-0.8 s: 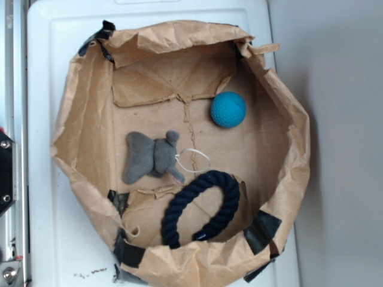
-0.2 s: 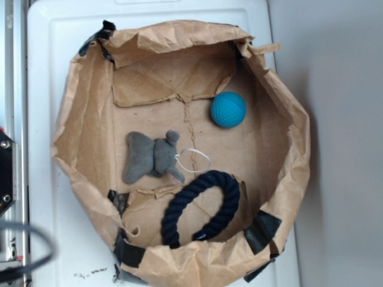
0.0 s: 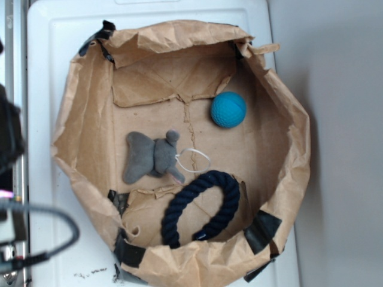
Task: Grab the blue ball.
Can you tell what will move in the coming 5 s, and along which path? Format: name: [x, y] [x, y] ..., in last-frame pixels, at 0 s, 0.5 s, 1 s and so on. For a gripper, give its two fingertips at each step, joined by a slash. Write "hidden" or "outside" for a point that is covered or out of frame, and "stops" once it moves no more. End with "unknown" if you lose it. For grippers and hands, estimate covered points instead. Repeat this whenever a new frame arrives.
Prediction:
black robot gripper: outside [37, 178]/[29, 96] [37, 178]/[29, 96] [63, 177]/[52, 94] [122, 170]/[110, 86] [182, 163]/[167, 77] [242, 155]/[225, 69] [238, 151]/[222, 67] [230, 147]/[220, 69] [232, 141]/[222, 81] [241, 132]/[227, 94]

